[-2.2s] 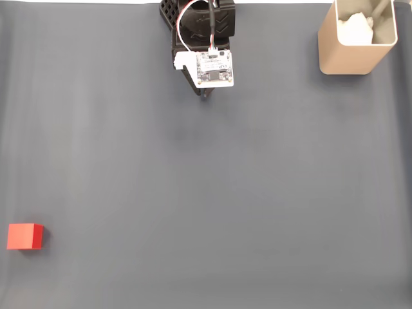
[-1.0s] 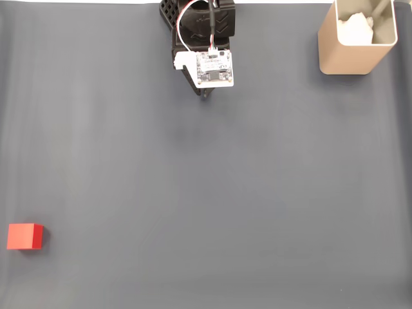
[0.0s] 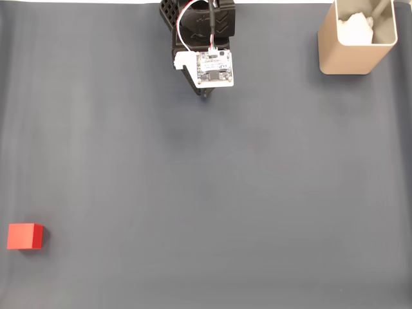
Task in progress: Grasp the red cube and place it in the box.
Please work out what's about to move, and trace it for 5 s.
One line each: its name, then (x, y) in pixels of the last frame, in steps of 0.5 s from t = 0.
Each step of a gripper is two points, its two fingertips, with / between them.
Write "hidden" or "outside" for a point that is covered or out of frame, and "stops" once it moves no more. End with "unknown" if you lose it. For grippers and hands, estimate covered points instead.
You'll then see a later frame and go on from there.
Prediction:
black robot gripper: (198, 95)/(205, 97) (198, 95)/(205, 97) (198, 95)/(205, 97) (198, 95)/(205, 97) (200, 101)/(208, 104) (206, 117)/(216, 119) (214, 131)/(224, 131) (188, 148)/(200, 149) (125, 173)/(141, 179) (75, 187)/(100, 200) (50, 190)/(85, 213)

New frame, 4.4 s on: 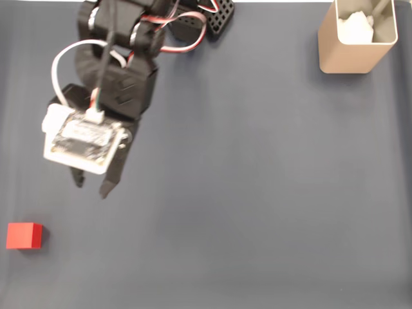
red cube: (25, 236) (25, 236) (25, 236) (25, 236) (25, 236) (25, 236) (25, 236) (23, 236) (15, 234) (15, 231) (15, 228)
black robot gripper: (80, 187)/(103, 198) (55, 190)/(88, 211) (30, 193)/(73, 224) (15, 200)/(63, 238) (13, 213)/(60, 253) (14, 217)/(59, 257) (13, 215)/(53, 252) (11, 213)/(41, 246) (11, 213)/(33, 245) (12, 212)/(35, 241) (14, 210)/(36, 238)

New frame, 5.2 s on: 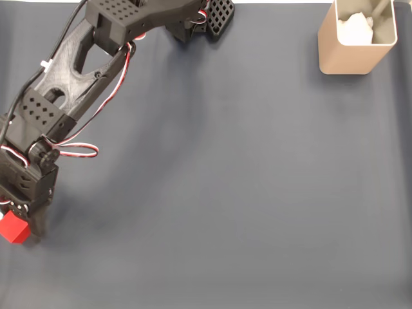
red cube: (15, 227) (15, 229) (15, 231) (21, 228) (43, 217) (96, 196) (185, 170) (260, 128) (315, 90) (351, 55) (370, 23)
black robot gripper: (14, 210)/(37, 237) (13, 213)/(43, 250) (12, 217)/(39, 257) (13, 216)/(35, 247) (31, 211)/(56, 232) (82, 197)/(115, 211) (167, 178)/(206, 180) (249, 141)/(282, 128) (312, 103)/(336, 84) (354, 67)/(368, 48) (378, 33)/(381, 14)

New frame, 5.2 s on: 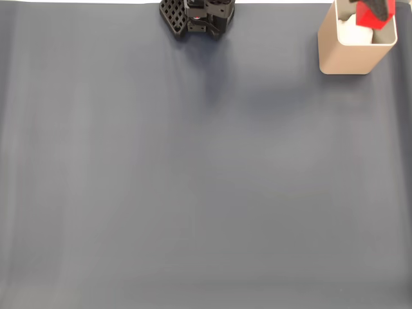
red cube: (375, 12) (380, 3) (387, 1) (386, 2) (377, 5) (377, 6) (383, 7) (362, 30) (355, 36) stops
black robot gripper: (384, 20)/(383, 1) (391, 8)/(388, 0) (398, 6)/(394, 0) (396, 8)/(392, 0) (386, 12)/(383, 0) (386, 14)/(383, 0) (392, 15)/(388, 0) (391, 15)/(384, 0) (390, 16)/(383, 0) (388, 17)/(383, 1) (378, 31)/(377, 18)

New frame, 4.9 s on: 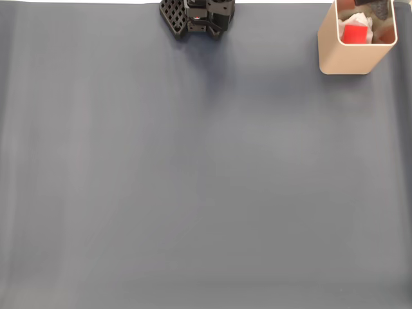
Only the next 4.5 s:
black robot gripper: (384, 19)/(382, 5) (355, 77)/(359, 68) (270, 132)/(278, 129) (207, 128)/(216, 129) (193, 120)/(202, 122) (191, 113)/(199, 115) (192, 99)/(200, 102) (193, 94)/(201, 97) stops

